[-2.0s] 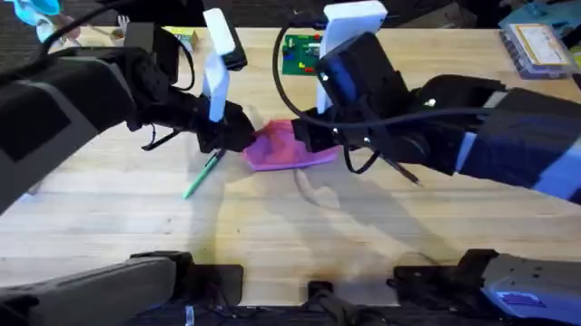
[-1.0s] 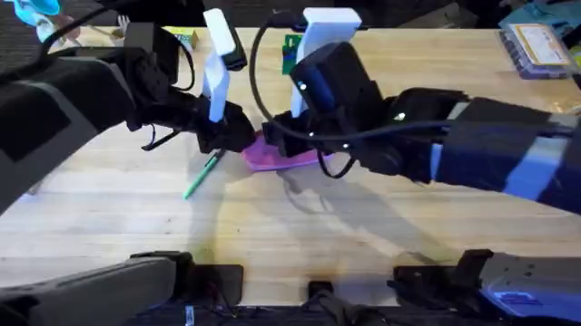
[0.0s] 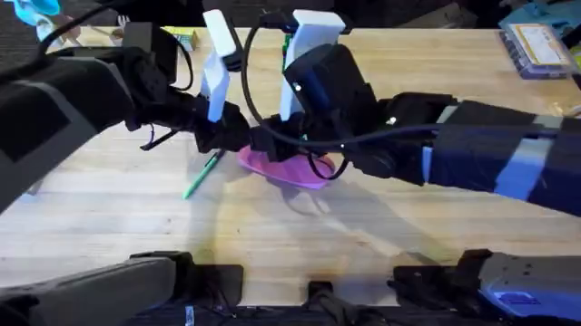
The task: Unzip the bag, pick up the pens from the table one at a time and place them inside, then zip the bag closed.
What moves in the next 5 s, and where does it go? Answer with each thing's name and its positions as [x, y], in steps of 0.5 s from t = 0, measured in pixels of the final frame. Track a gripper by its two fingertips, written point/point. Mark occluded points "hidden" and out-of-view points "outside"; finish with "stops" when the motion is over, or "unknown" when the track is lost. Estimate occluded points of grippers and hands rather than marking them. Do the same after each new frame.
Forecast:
robot's left gripper: [256, 134]/[256, 134] [256, 133]/[256, 134] [256, 133]/[256, 133] [255, 134]/[255, 134] [255, 133]/[255, 133] [254, 116]/[267, 152] [248, 114]/[261, 149] [222, 118]/[239, 159] stops
robot's right gripper: [253, 134]/[253, 134] [256, 128]/[256, 128] [254, 124]/[254, 124] [240, 123]/[279, 113] [289, 132]/[332, 117] [302, 140]/[344, 124] [305, 141]/[347, 118] [299, 141]/[338, 110] [316, 126]/[316, 126] [305, 132]/[305, 132] [301, 145]/[301, 145]

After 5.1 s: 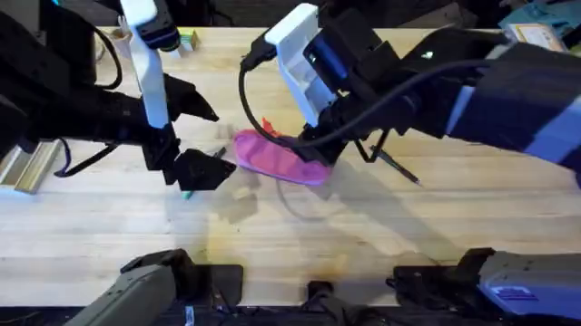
robot's right gripper: [300, 146]/[300, 146] [288, 143]/[288, 143] [274, 158]/[300, 127] [277, 149]/[306, 117] [328, 133]/[369, 102] [380, 132]/[428, 113] [396, 127]/[446, 114] [400, 133]/[450, 115] [390, 137]/[435, 122] [383, 157]/[422, 144] [374, 168]/[410, 156]

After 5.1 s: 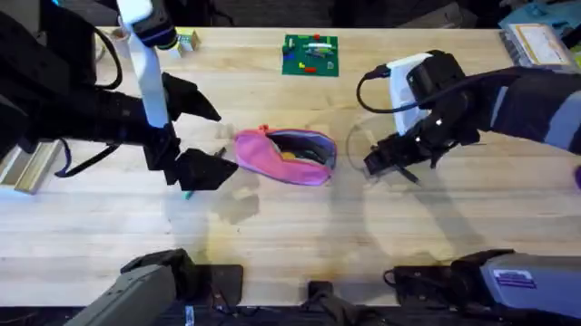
black pen: [396, 166] [395, 162] [391, 144] [371, 138] [345, 147] [318, 156] hidden hidden hidden hidden hidden
robot's right gripper: [376, 168]/[405, 158] [392, 162]/[392, 162] [399, 132]/[399, 132] [366, 137]/[366, 137] [339, 147]/[339, 147] [331, 147]/[331, 147] [315, 155]/[315, 155] [299, 149]/[299, 149] [289, 154]/[289, 154] [288, 172]/[287, 129] [288, 168]/[293, 122]

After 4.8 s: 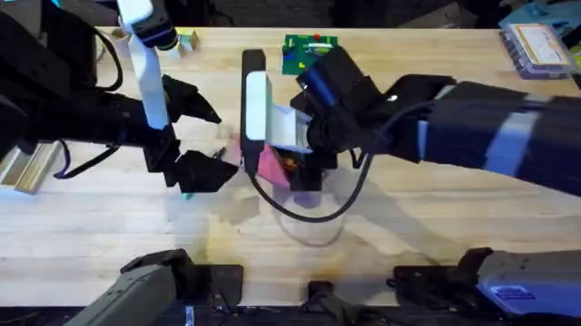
robot's left gripper: [221, 120]/[239, 162] [221, 120]/[239, 162] [210, 127]/[232, 164] [177, 135]/[208, 165] [174, 134]/[206, 164] [179, 142]/[208, 168] [189, 150]/[213, 172] [197, 154]/[219, 174] [200, 153]/[222, 176] [197, 149]/[222, 173] [198, 149]/[222, 174]
robot's right gripper: [287, 172]/[289, 129] [292, 153]/[306, 103] [314, 142]/[347, 90] [322, 143]/[359, 92] [323, 146]/[360, 96] [323, 147]/[360, 96] [325, 144]/[363, 94] [330, 138]/[369, 90] [332, 143]/[370, 96] stops

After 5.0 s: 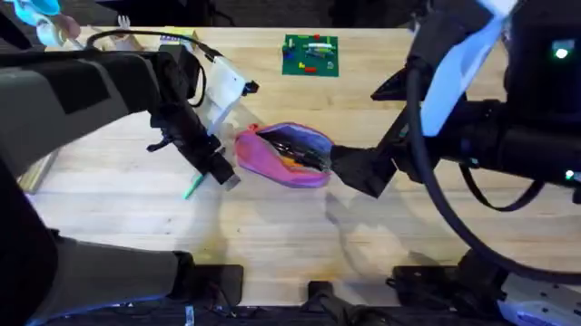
green pen: [204, 174] [204, 174] [203, 169] [202, 165] [219, 153] [241, 139] [259, 129] stops
robot's left gripper: [198, 149]/[222, 174] [200, 151]/[222, 173] [211, 160]/[211, 160] [212, 156]/[212, 156] [222, 135]/[222, 135] [223, 88]/[223, 88] [272, 85]/[272, 85] [278, 81]/[278, 81] [249, 61]/[276, 91] [245, 59]/[277, 94] [222, 51]/[257, 81]
robot's right gripper: [332, 143]/[370, 96] [332, 143]/[370, 96] [333, 143]/[371, 95] [333, 143]/[371, 95] [333, 143]/[371, 95] [333, 143]/[371, 95] [341, 141]/[382, 91] stops

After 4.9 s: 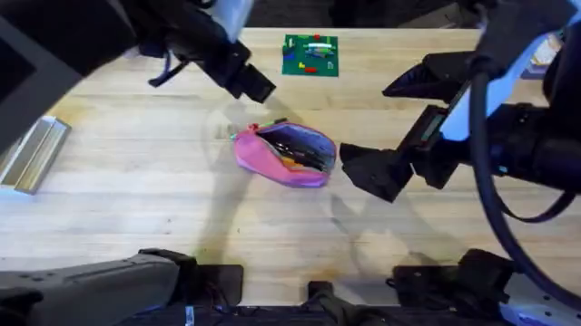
green pen: [259, 129] [259, 129] [259, 129] [259, 129] [259, 129] [259, 129] [259, 129] [259, 129] [255, 127] [258, 108] [259, 93]
robot's left gripper: [229, 52]/[263, 84] [227, 61]/[260, 90] [235, 84]/[263, 108] [244, 92]/[270, 114] [246, 96]/[272, 117] [249, 110]/[274, 128] [250, 113]/[274, 130] [258, 120]/[265, 125] [262, 123]/[262, 123] [263, 111]/[263, 111] [265, 89]/[265, 89]

